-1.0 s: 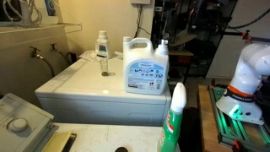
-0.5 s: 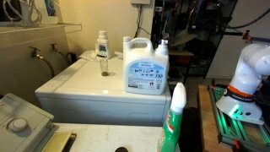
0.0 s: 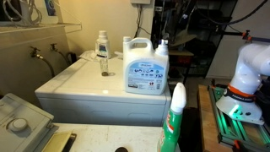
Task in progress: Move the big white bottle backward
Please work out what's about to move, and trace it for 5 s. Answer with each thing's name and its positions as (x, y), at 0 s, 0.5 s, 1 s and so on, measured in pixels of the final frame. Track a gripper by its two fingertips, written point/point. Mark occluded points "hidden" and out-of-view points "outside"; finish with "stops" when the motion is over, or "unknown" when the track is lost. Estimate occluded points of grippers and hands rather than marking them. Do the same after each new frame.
big white detergent bottle: (146, 68) (146, 68) (146, 68) (146, 68) (146, 68) (137, 69) (128, 71) (115, 67) (111, 65) (105, 64) (100, 64)
gripper: (176, 23)/(180, 25) (151, 31)/(153, 34) (150, 30)/(151, 33) (142, 40)/(139, 45) (138, 44)/(136, 47) (136, 48)/(136, 49) (120, 49)/(120, 50) (107, 44)/(106, 45) (105, 43)/(105, 43) (97, 43)/(97, 44) (88, 43)/(88, 43)

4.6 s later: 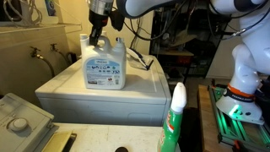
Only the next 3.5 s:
big white detergent bottle: (104, 64) (100, 64) (95, 63) (93, 63) (89, 63) stops
gripper: (95, 44)/(94, 44) (88, 43)/(87, 43) (87, 43)/(86, 43) (86, 43)/(85, 44) (81, 43)/(80, 43) (80, 42)/(78, 43) (82, 30)/(71, 35) (84, 5)/(70, 11)

